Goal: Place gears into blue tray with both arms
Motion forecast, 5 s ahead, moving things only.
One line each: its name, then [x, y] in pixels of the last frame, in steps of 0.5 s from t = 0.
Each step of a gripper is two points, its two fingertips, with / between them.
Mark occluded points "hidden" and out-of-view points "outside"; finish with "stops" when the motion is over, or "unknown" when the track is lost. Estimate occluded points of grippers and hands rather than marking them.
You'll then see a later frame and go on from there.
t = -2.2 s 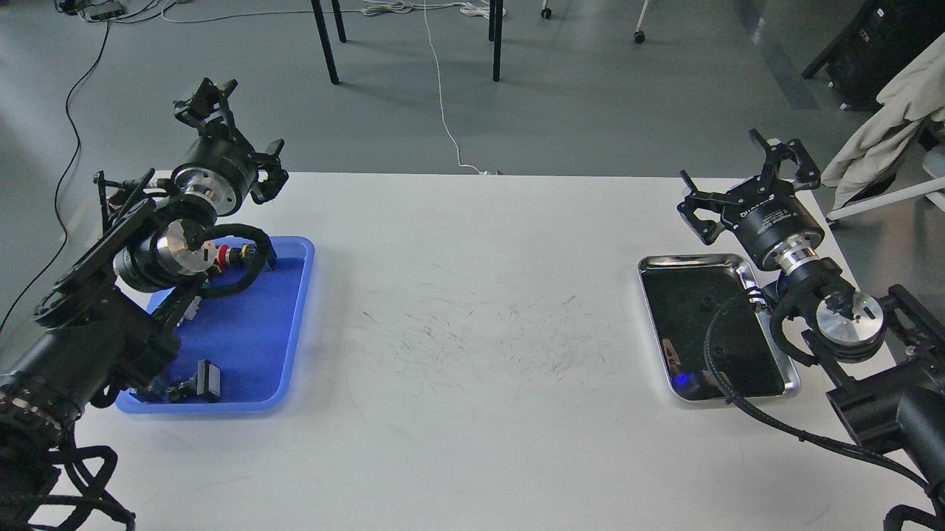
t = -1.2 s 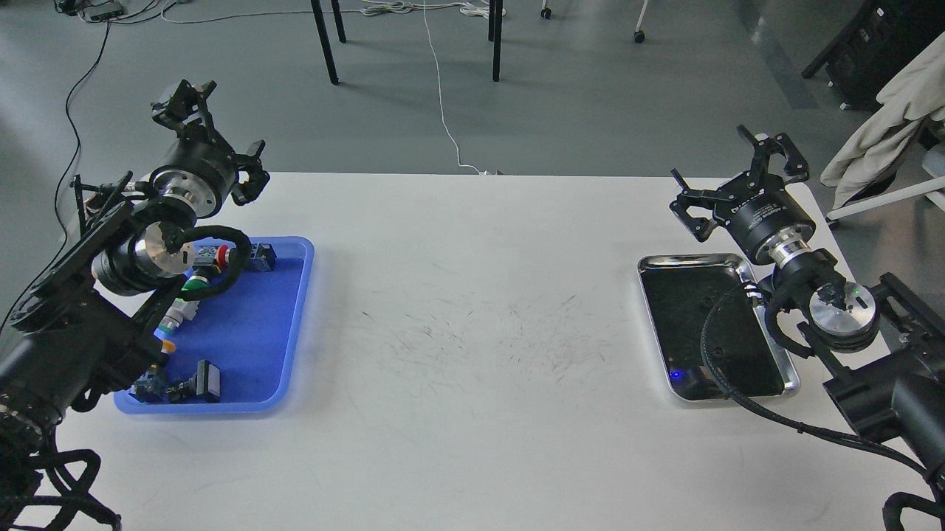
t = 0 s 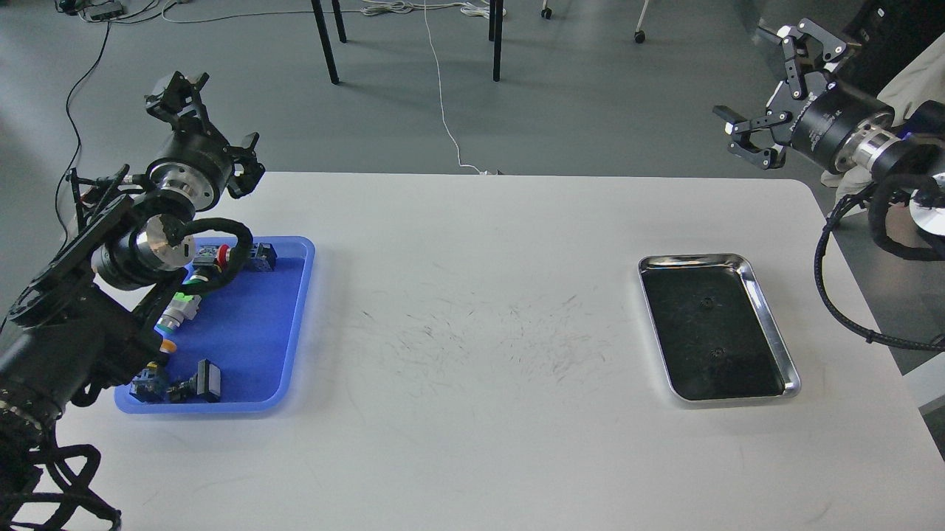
small black gear: [706, 302] [706, 302] [706, 302] [706, 302] [706, 302] hidden [702, 302] [696, 283] [603, 237] [445, 231] [429, 287]
robot's left gripper: [200, 81]/[249, 133] [203, 84]/[251, 137] [203, 85]/[251, 137] [197, 92]/[245, 144] [192, 102]/[239, 152] [194, 102]/[241, 153] [194, 102]/[241, 152] [193, 102]/[240, 152] [189, 105]/[235, 155] [179, 108]/[226, 158] [172, 112]/[220, 161]
robot's right gripper: [758, 28]/[720, 101] [688, 116]/[719, 169] [718, 234]/[779, 246] [715, 272]/[775, 278] [688, 291]/[741, 293] [689, 303]/[731, 305] [698, 300]/[718, 301] [709, 302]/[710, 302] [652, 199]/[653, 199] [449, 224]/[449, 224] [425, 288]/[426, 289]

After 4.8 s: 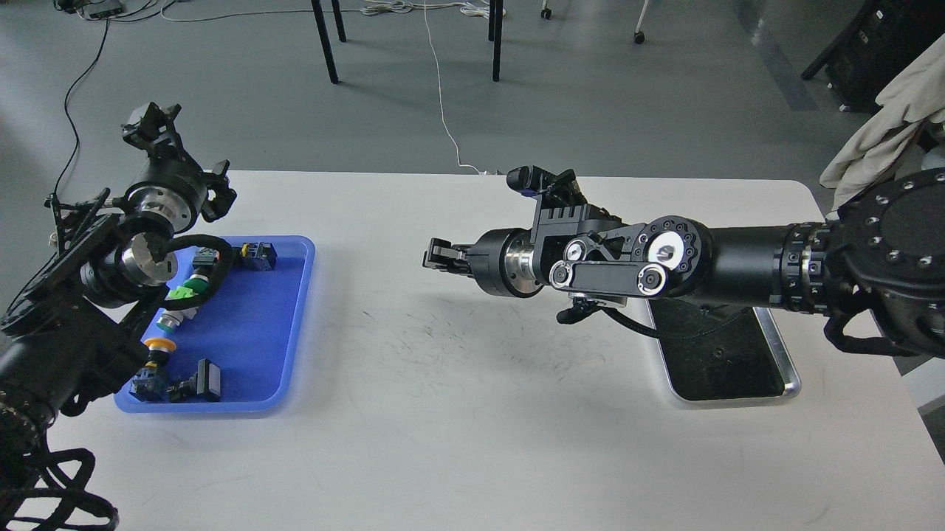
small black gear: [428, 261] [430, 333] [434, 349] [435, 355] [436, 357] [436, 357] [436, 357] [436, 357] [436, 357] [436, 357] [387, 338]
robot's left gripper: [173, 112]/[220, 161] [173, 110]/[220, 160] [172, 107]/[220, 157] [169, 102]/[218, 151] [182, 93]/[230, 144] [303, 92]/[313, 149] [453, 306]/[412, 293] [470, 377]/[430, 343] [447, 368]/[421, 348] [436, 357]/[433, 355] [411, 308]/[409, 306]
robot's right gripper: [438, 255]/[439, 256] [429, 324]/[431, 325] [422, 334]/[454, 352] [412, 260]/[452, 293] [473, 103]/[484, 163] [825, 101]/[760, 150] [813, 176]/[745, 212] [803, 180]/[736, 216] stops

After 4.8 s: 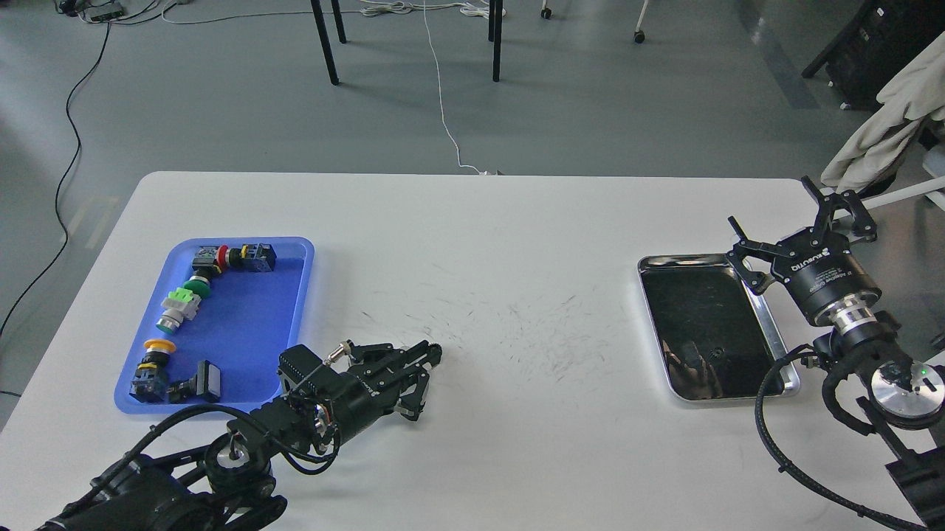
small black gear: [434, 355] [341, 321] [252, 292] [248, 310] hidden hidden [248, 310] stops
robot's left gripper: [435, 353]/[432, 351] [347, 271]/[344, 269] [252, 286]/[248, 284] [253, 314]/[239, 309] [264, 299]/[219, 290] [281, 123]/[251, 151] [324, 50]/[352, 111] [270, 76]/[311, 133] [241, 83]/[285, 138] [239, 82]/[283, 138] [232, 79]/[276, 135]
robot's right gripper: [803, 179]/[735, 215] [802, 174]/[734, 210] [803, 172]/[735, 209] [803, 168]/[735, 205] [803, 168]/[735, 205] [809, 155]/[740, 193] [825, 66]/[771, 135] [642, 240]/[689, 259] [683, 337]/[740, 324] [710, 348]/[768, 336] [700, 352]/[751, 341]

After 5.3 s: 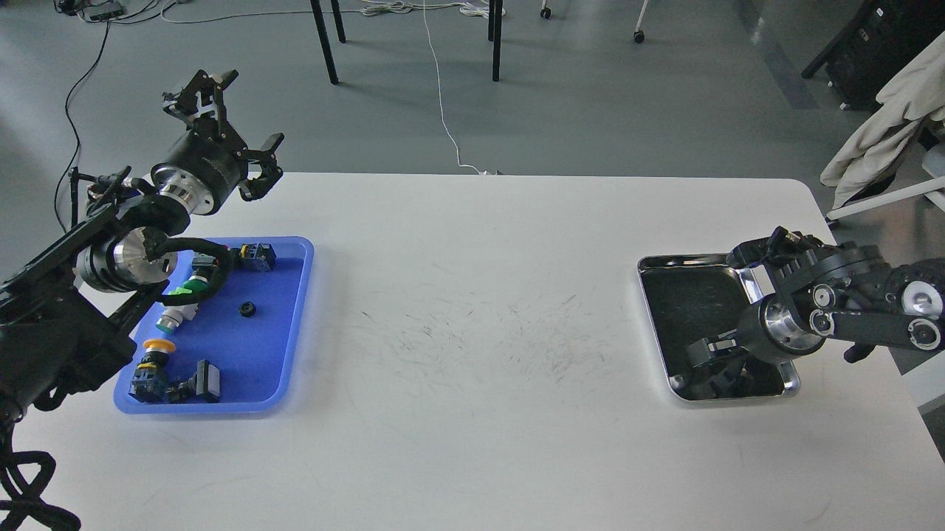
small black gear: [715, 353] [709, 351] [634, 269] [452, 228] [437, 306] [444, 339] [447, 342] [447, 342] [447, 342] hidden [447, 342]
robot's left gripper: [229, 78]/[274, 134] [227, 77]/[271, 133] [221, 75]/[266, 131] [206, 74]/[252, 130] [195, 71]/[242, 128] [195, 72]/[242, 128] [204, 77]/[247, 134] [280, 91]/[290, 151] [401, 223]/[356, 234] [464, 336]/[420, 298] [486, 371]/[449, 330]
robot's right gripper: [699, 358]/[740, 349] [717, 353]/[719, 353] [640, 253]/[641, 253] [470, 219]/[472, 219] [437, 311]/[440, 312] [432, 334]/[465, 341] [423, 207]/[464, 237] [552, 77]/[530, 140] [770, 135]/[708, 175] [774, 149]/[711, 188] [765, 144]/[702, 183]

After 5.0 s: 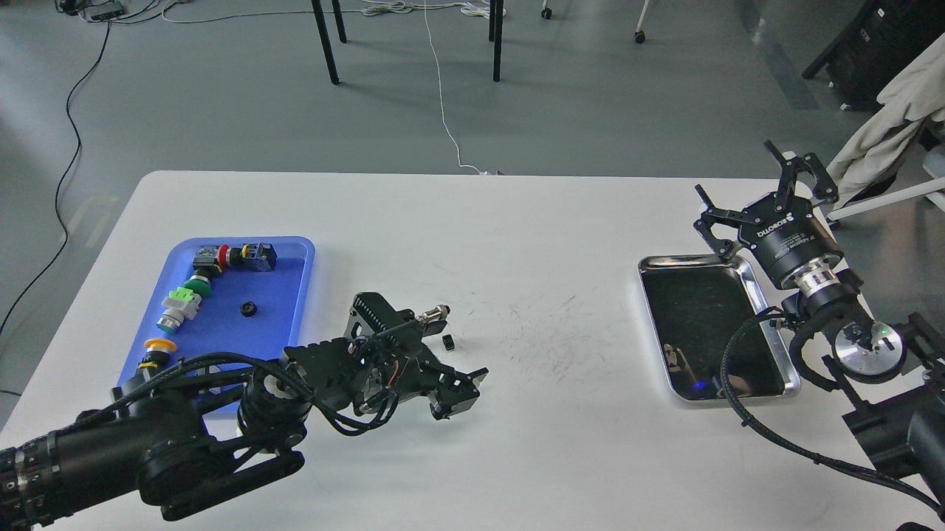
small black gear: [447, 342] [447, 342] [447, 348] [449, 348] [452, 342] [401, 321] [338, 293] [275, 268] [254, 307] [244, 335] [261, 341]
robot's left gripper: [484, 372]/[447, 330] [486, 361]/[458, 332] [469, 355]/[447, 333] [467, 352]/[444, 329] [466, 351]/[447, 332] [455, 343]/[451, 339] [422, 258]/[417, 256] [274, 262]/[269, 264] [238, 314]/[234, 318] [246, 305]/[212, 333] [228, 274]/[191, 307]
robot's right gripper: [765, 144]/[702, 183] [765, 145]/[702, 185] [762, 148]/[700, 187] [760, 146]/[698, 185] [760, 145]/[698, 184] [760, 144]/[698, 184] [760, 138]/[697, 178] [746, 140]/[685, 182] stops

